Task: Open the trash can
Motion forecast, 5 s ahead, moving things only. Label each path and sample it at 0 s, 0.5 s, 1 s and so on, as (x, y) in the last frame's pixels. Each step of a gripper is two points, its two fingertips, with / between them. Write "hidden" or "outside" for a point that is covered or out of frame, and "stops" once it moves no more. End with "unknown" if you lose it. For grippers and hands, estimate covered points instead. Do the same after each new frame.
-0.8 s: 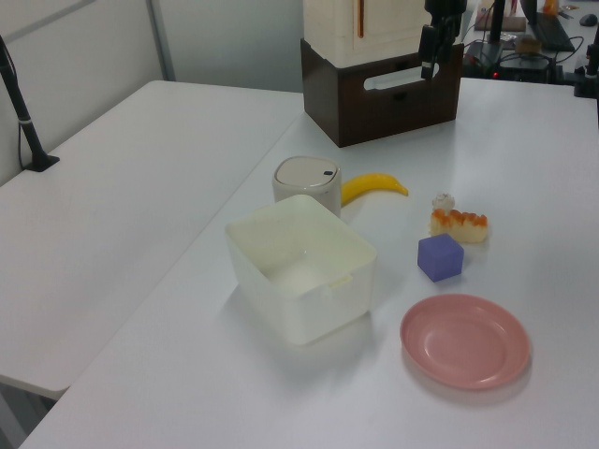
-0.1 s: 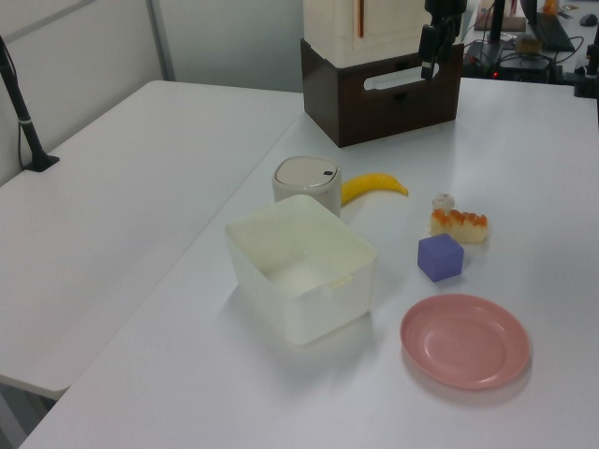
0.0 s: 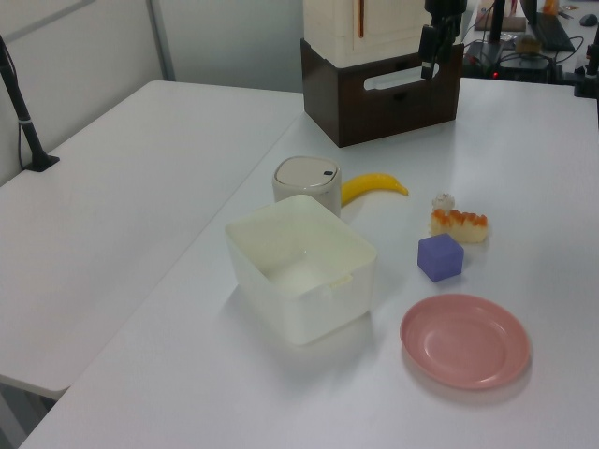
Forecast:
gripper: (444, 62)/(427, 77) (444, 62)/(427, 77) (446, 62)/(429, 78) (446, 62)/(429, 78) (447, 73)/(432, 90) (454, 96)/(440, 112) (417, 105)/(408, 116) (356, 127)/(355, 129) (324, 146)/(323, 147) (320, 172)/(319, 173) (322, 145)/(321, 147)

